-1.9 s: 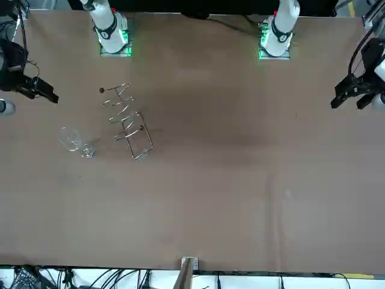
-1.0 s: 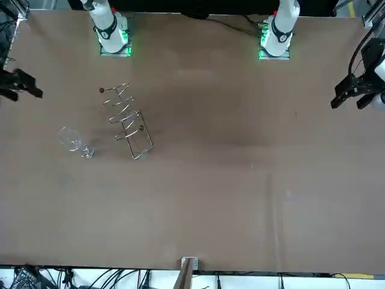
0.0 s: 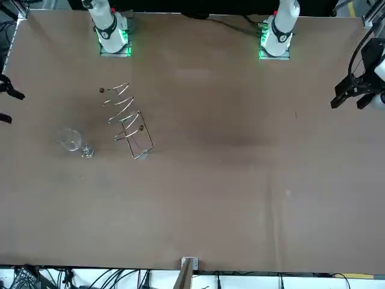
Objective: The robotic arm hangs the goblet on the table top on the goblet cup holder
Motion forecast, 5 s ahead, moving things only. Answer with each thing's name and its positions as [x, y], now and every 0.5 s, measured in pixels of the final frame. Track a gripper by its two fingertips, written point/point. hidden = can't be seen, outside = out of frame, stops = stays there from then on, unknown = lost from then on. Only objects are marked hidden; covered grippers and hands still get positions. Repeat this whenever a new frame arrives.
left gripper: [23, 98]/[11, 120] [30, 112]/[23, 136] [37, 119]/[32, 142] [47, 129]/[43, 150] [58, 133]/[54, 153] [64, 134]/[61, 154] [70, 135]/[67, 154] [76, 137]/[73, 155] [82, 139]/[79, 158] [86, 140]/[83, 159] [87, 140]/[84, 159]

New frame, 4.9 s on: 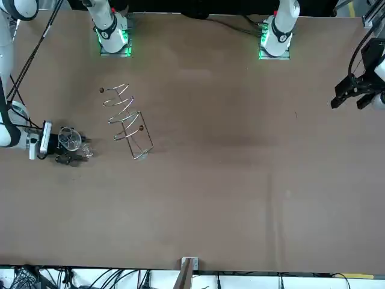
clear glass goblet: [76, 143] [76, 143] [76, 143] [76, 143] [75, 143] [75, 143] [75, 143] [72, 144] [60, 146] [50, 148] [45, 152]
left gripper: [87, 140]/[84, 159] [88, 141]/[85, 159] [89, 142]/[86, 159] [89, 145]/[86, 157] [88, 148]/[87, 154] [87, 150]/[86, 154] [87, 150]/[86, 154] [84, 151]/[84, 155] [69, 151]/[68, 155] [55, 151]/[54, 155] [46, 146]/[45, 150]

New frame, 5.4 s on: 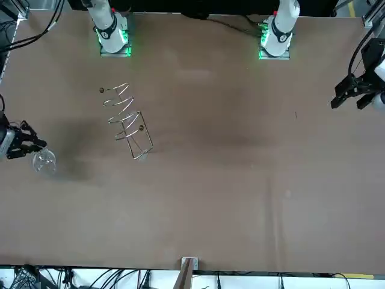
clear glass goblet: [44, 157] [52, 151] [56, 138] [58, 126] [56, 117] [60, 110] [64, 111] [65, 113] [69, 117] [73, 119] [75, 117]
left gripper: [46, 144]/[45, 148] [51, 134]/[49, 137] [55, 120]/[54, 123] [57, 107]/[57, 110] [57, 98]/[57, 101] [60, 92]/[60, 95] [63, 93]/[63, 95] [64, 95]/[64, 98] [68, 100]/[68, 103] [72, 103]/[72, 106] [75, 101]/[76, 104]

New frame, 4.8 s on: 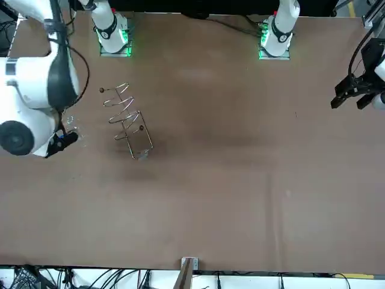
clear glass goblet: [73, 118] [77, 117] [75, 120] [80, 122] [89, 123] [87, 122] [79, 119] [78, 120] [70, 117] [78, 118] [76, 122]
left gripper: [73, 102]/[74, 105] [78, 100]/[79, 102] [76, 104]/[78, 106] [82, 105]/[83, 107] [90, 106]/[92, 108] [88, 105]/[89, 108] [78, 104]/[79, 107] [75, 107]/[76, 109] [66, 105]/[67, 108] [73, 105]/[75, 108] [74, 109]/[75, 112]

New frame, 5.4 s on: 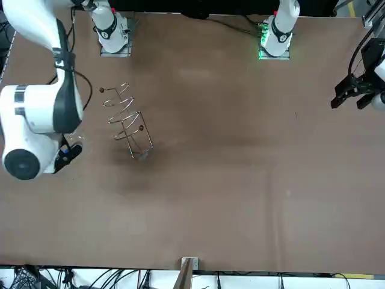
left gripper: [75, 112]/[76, 114] [85, 112]/[86, 115] [95, 113]/[96, 115] [105, 114]/[106, 116] [114, 116]/[115, 118] [117, 114]/[118, 116] [120, 112]/[122, 113] [123, 109]/[125, 111] [124, 109]/[126, 111] [125, 109]/[127, 111] [129, 109]/[130, 111]

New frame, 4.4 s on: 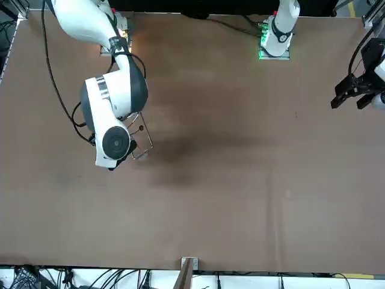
left gripper: [125, 110]/[126, 111] [128, 109]/[130, 111] [131, 108]/[133, 110] [131, 109]/[133, 111] [134, 111]/[135, 113] [134, 111]/[136, 113] [134, 110]/[136, 112] [135, 110]/[137, 111] [135, 110]/[137, 112] stops

